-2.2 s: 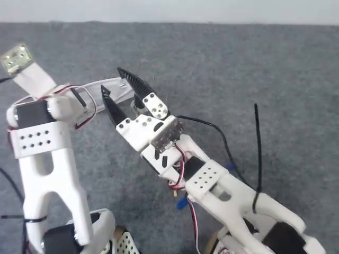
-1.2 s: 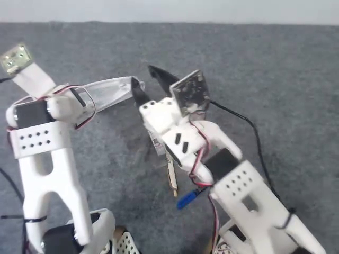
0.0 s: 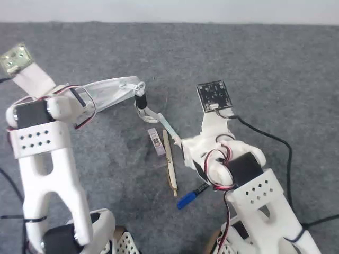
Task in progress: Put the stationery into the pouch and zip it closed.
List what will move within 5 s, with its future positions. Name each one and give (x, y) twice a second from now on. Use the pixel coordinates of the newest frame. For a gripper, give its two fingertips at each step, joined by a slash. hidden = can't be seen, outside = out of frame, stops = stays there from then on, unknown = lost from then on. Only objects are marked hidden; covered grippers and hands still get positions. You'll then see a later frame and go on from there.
blue-capped black marker: (206, 186) (206, 186) (206, 186) (206, 186) (210, 188) (217, 192) (215, 194) (213, 186) (200, 172) (179, 157) (162, 130)
right gripper: (192, 144)/(209, 137) (209, 160)/(227, 156) (214, 169)/(232, 166) (215, 172)/(232, 170) (217, 172)/(230, 170) (219, 170)/(226, 170) (216, 170)/(223, 170) (215, 161)/(222, 161) (200, 147)/(208, 146) (176, 133)/(184, 131) (161, 105)/(172, 104)

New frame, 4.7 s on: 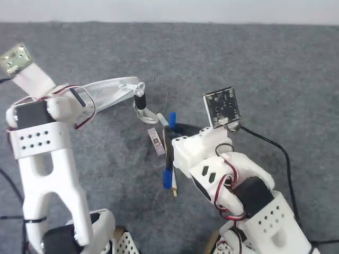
blue-capped black marker: (170, 151) (157, 116) (144, 99) (138, 89) (130, 77) (120, 83) (104, 103) (95, 107) (92, 107) stops
right gripper: (166, 128)/(175, 125) (158, 91)/(169, 91) (144, 80)/(157, 77) (141, 75)/(158, 72) (131, 68)/(146, 64) (119, 77)/(132, 71) (102, 103)/(109, 95) (102, 117)/(115, 100) (110, 124)/(125, 104) (123, 131)/(138, 111) (137, 138)/(153, 118)

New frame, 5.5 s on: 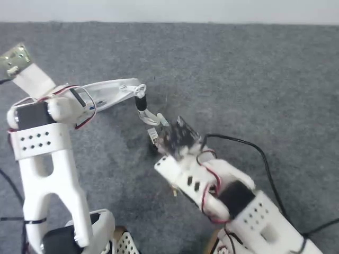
translucent white zipper pouch: (103, 97) (98, 98) (96, 97) (94, 96) (88, 96) (86, 95) (86, 95) (86, 95) (86, 95) (90, 94) (91, 94)
blue-capped black marker: (91, 107) (86, 108) (83, 108) (81, 108) (76, 108) (74, 108) (74, 108) (74, 108) (74, 108) (78, 107) (80, 107)
pastel blue and pink pen: (178, 140) hidden hidden (178, 140) (178, 140) (178, 140) (179, 140) (180, 142) (184, 148) (187, 148) (189, 145)
left gripper: (72, 112)/(69, 107) (67, 113)/(64, 108) (64, 113)/(61, 109) (62, 113)/(59, 109) (57, 114)/(54, 110) (56, 114)/(52, 110) (56, 114)/(52, 110) (56, 114)/(52, 110) (56, 114)/(52, 110) (61, 113)/(58, 109) (63, 113)/(60, 109)
right gripper: (150, 146)/(167, 126) (155, 141)/(172, 123) (159, 136)/(175, 122) (163, 132)/(179, 121) (161, 129)/(176, 118) (162, 127)/(176, 118) (164, 127)/(177, 119) (166, 127)/(177, 121) (170, 128)/(177, 125) (173, 127)/(179, 125) (177, 124)/(184, 121)

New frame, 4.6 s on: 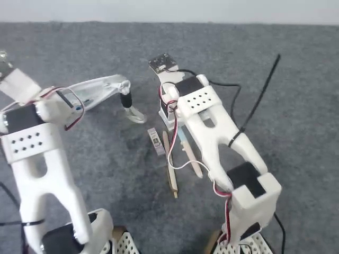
pastel blue and pink pen: (187, 148) (189, 144) (187, 140) (174, 132) (140, 109) (123, 91) (112, 77) (109, 79) (98, 93) (91, 100) hidden
right gripper: (174, 127)/(180, 124) (177, 123)/(184, 120) (176, 119)/(185, 116) (164, 113)/(175, 109) (132, 94)/(145, 88) (116, 78)/(132, 73) (107, 67)/(124, 61) (106, 71)/(123, 66) (96, 88)/(106, 81) (90, 102)/(98, 92) (94, 112)/(106, 97)

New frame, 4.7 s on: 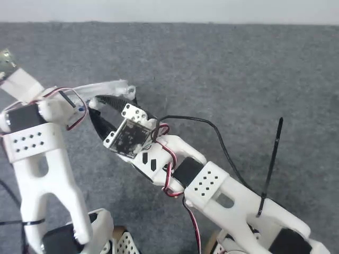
translucent white zipper pouch: (93, 97) (93, 97) (93, 96) (91, 97) (87, 98) (85, 98) stops
blue-capped black marker: (82, 108) (81, 107) (81, 107) (78, 108) (73, 109) stops
cream pen with gold clip: (171, 165) hidden hidden hidden hidden hidden (173, 164) (183, 160) (194, 156) (194, 156) hidden
left gripper: (64, 113)/(60, 108) (64, 113)/(60, 108) (64, 113)/(60, 108) (61, 113)/(57, 109) (56, 114)/(52, 110) stops
right gripper: (88, 107)/(96, 97) (98, 116)/(113, 97) (112, 128)/(133, 103) (127, 143)/(149, 119) (134, 153)/(156, 131) (139, 152)/(160, 133) (144, 151)/(163, 136) (147, 149)/(160, 139) (149, 148)/(158, 143) (151, 149)/(159, 144) (145, 139)/(155, 133)

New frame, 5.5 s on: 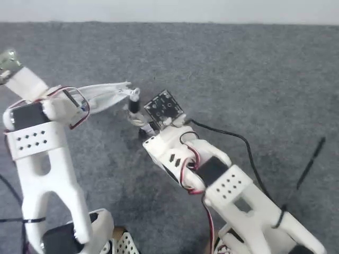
lilac rectangular eraser: (151, 135) (135, 123) (116, 104) (105, 96) (98, 93) (102, 94) (102, 98) (96, 104) stops
right gripper: (140, 132)/(151, 123) (121, 120)/(132, 112) (104, 102)/(115, 91) (94, 95)/(105, 84) (87, 93)/(97, 82) (91, 92)/(101, 81) (96, 95)/(111, 78) (102, 102)/(113, 89) (108, 108)/(115, 101) (118, 120)/(121, 116) (131, 137)/(135, 133)

